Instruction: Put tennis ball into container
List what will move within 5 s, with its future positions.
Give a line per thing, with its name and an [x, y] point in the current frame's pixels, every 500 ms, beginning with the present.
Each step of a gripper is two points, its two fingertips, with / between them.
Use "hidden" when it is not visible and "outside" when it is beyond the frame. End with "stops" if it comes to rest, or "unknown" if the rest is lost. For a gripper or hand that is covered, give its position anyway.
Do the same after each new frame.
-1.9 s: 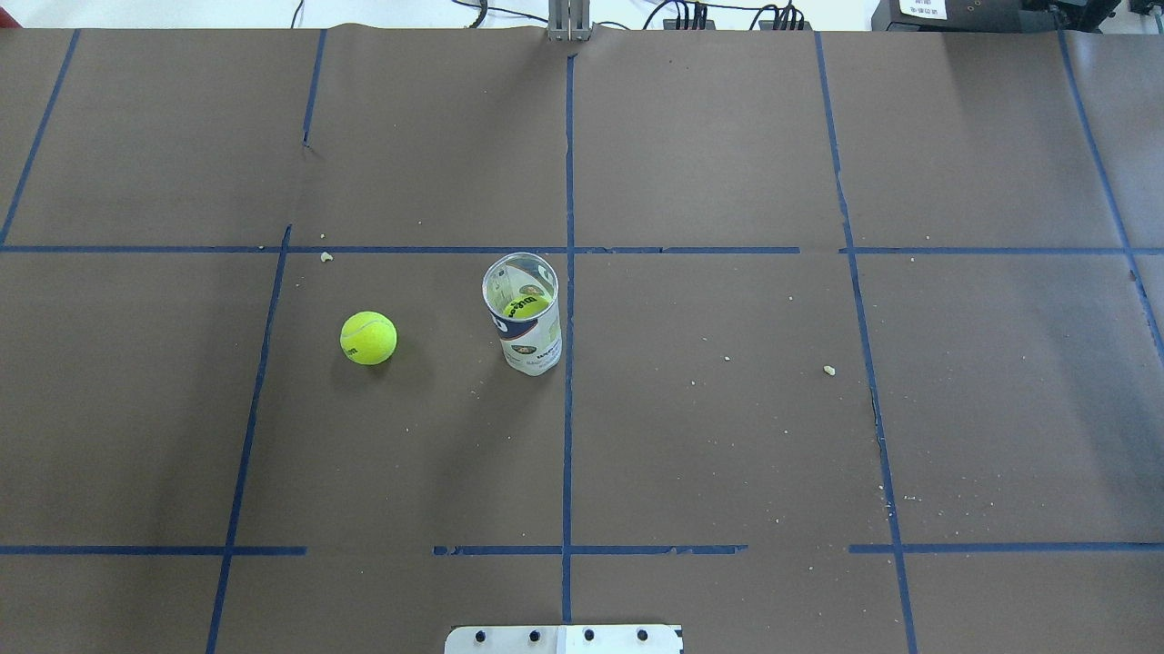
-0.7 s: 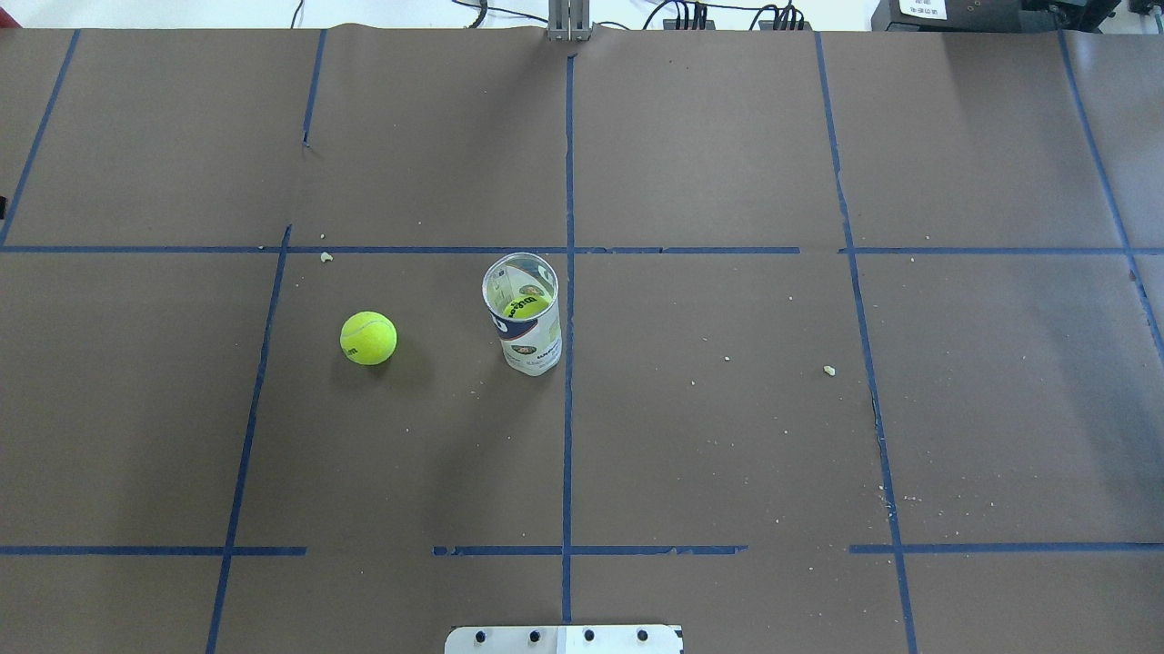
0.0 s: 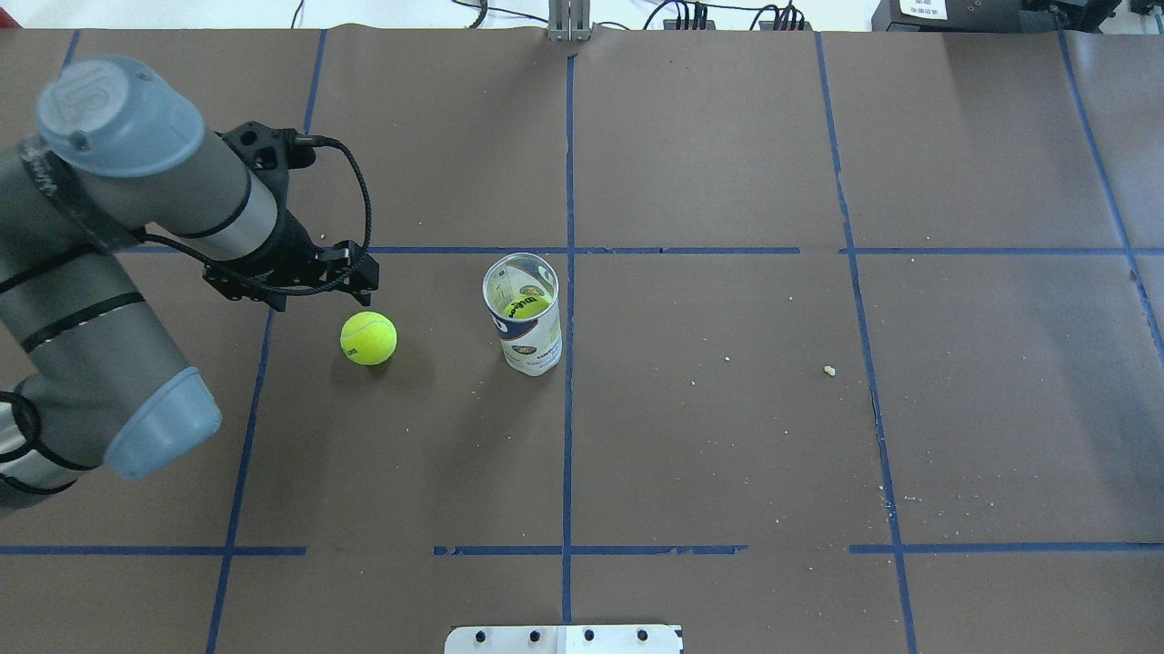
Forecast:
yellow tennis ball: [367, 338] [367, 338] [367, 338] [366, 339] [362, 340] [357, 336] [349, 319] [367, 281] [430, 252] [487, 242] [502, 253]
robot's left gripper: [283, 303]/[360, 298] [327, 318]/[399, 317] [336, 320]/[404, 322] [334, 323]/[401, 324] [330, 326]/[397, 328] [345, 332]/[389, 332] [342, 320]/[386, 320] [331, 259]/[384, 256] [413, 242]/[469, 234] [463, 237]/[515, 229] [478, 247]/[529, 240]

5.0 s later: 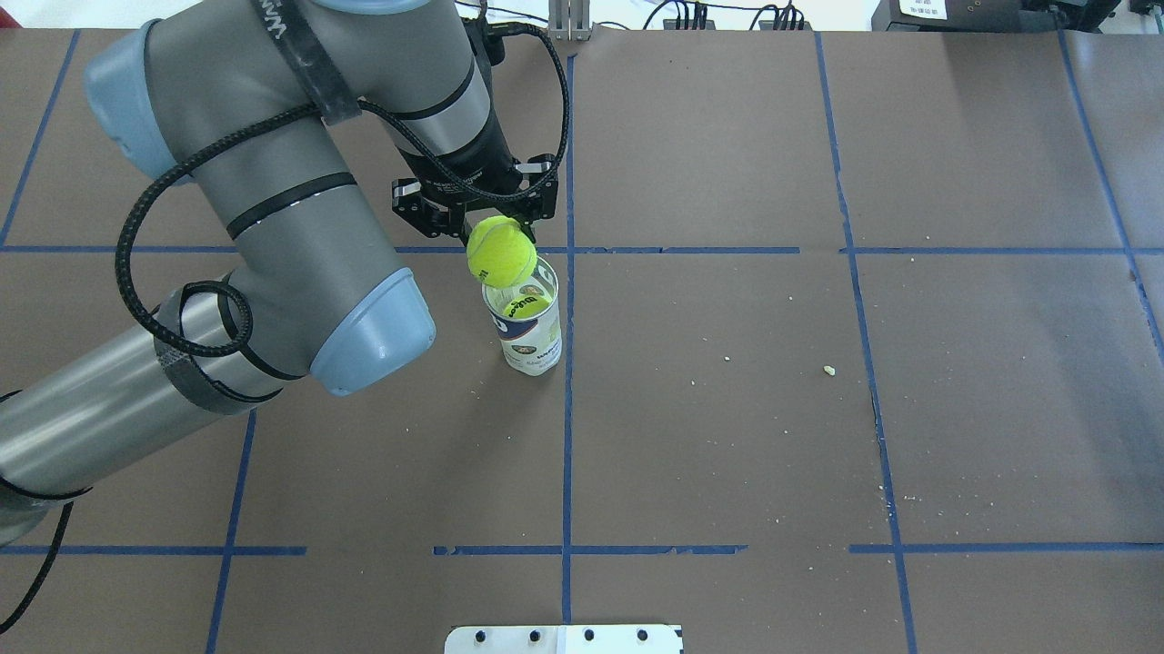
yellow tennis ball: [502, 253] [507, 261] [517, 283] [522, 294] stops
robot's left gripper: [476, 246]/[528, 239] [484, 256]/[535, 249] [465, 254]/[551, 243] [437, 260]/[524, 250] [280, 180]/[366, 178] outside/[39, 121] outside outside outside outside outside

